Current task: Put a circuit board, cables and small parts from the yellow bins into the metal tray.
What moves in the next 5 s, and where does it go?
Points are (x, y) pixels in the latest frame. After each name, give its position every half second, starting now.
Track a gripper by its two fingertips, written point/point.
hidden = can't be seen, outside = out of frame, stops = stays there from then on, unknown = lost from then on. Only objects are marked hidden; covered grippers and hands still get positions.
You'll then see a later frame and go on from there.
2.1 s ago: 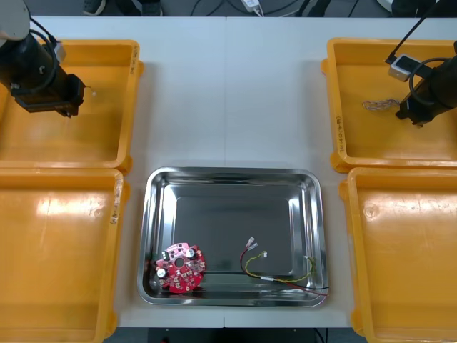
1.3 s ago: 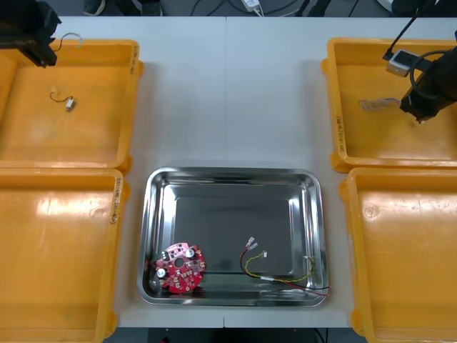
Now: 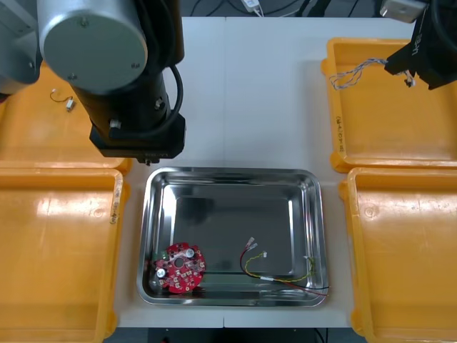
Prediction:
small silver motor with thin wire: (158, 144) (171, 169) hidden hidden (181, 196) (183, 196) (185, 196) (189, 197) stops
blue and white twisted cable: (371, 73) (349, 125) (315, 165) (288, 198) (278, 199) (274, 199) stops
left gripper: (142, 161)/(155, 161) (156, 182)/(166, 182) (161, 189)/(171, 189) (166, 196)/(174, 196) (170, 202)/(178, 202) (172, 204)/(180, 204) (175, 205)/(182, 205) (178, 205)/(186, 205) (173, 206)/(193, 204) (162, 188)/(188, 184) (149, 165)/(179, 160)
right gripper: (387, 63)/(388, 70) (365, 113)/(366, 121) (326, 154)/(327, 161) (295, 187)/(296, 193) (284, 189)/(285, 194) (279, 189)/(279, 194) (277, 192)/(277, 197) (277, 193)/(278, 198) (276, 188)/(278, 204) (294, 163)/(291, 185) (318, 133)/(308, 159)

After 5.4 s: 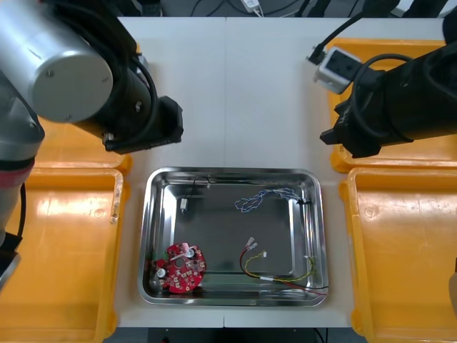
left gripper: (139, 147)/(171, 140) (121, 84)/(153, 75) (95, 68)/(124, 61) (82, 79)/(108, 74) (73, 93)/(96, 90) (64, 107)/(83, 105) (63, 110)/(81, 109) (63, 110)/(80, 109) (65, 109)/(78, 110) (67, 108)/(76, 110) (66, 104)/(74, 106)
right gripper: (336, 109)/(322, 139) (376, 93)/(361, 115) (407, 92)/(392, 112) (425, 104)/(412, 122) (440, 117)/(428, 134) (454, 130)/(445, 146) outside outside outside outside outside

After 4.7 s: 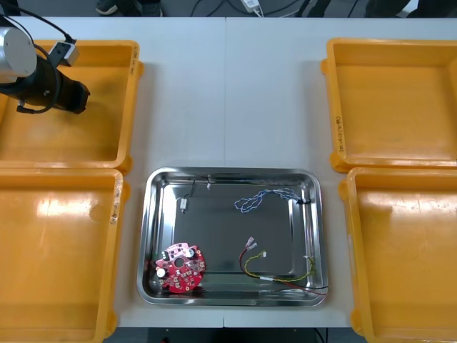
small silver motor with thin wire: hidden hidden (62, 76) (83, 89) (119, 129) hidden hidden hidden hidden (189, 200) (189, 200)
left gripper: (67, 108)/(75, 110) (65, 96)/(73, 97) (65, 79)/(75, 80) (87, 93)/(99, 93) (130, 140)/(142, 139) (164, 174)/(175, 173) (183, 194)/(192, 193) (189, 202)/(197, 201) (189, 205)/(200, 204) (183, 203)/(204, 201) (163, 181)/(189, 177)

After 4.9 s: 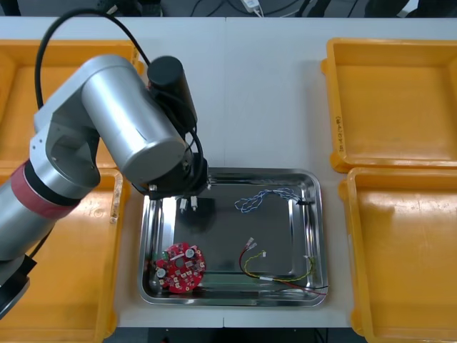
left gripper: (176, 194)/(201, 191) (107, 125)/(140, 120) (44, 112)/(78, 110) (9, 128)/(41, 127) (0, 148)/(28, 147) (0, 148)/(22, 147) stops

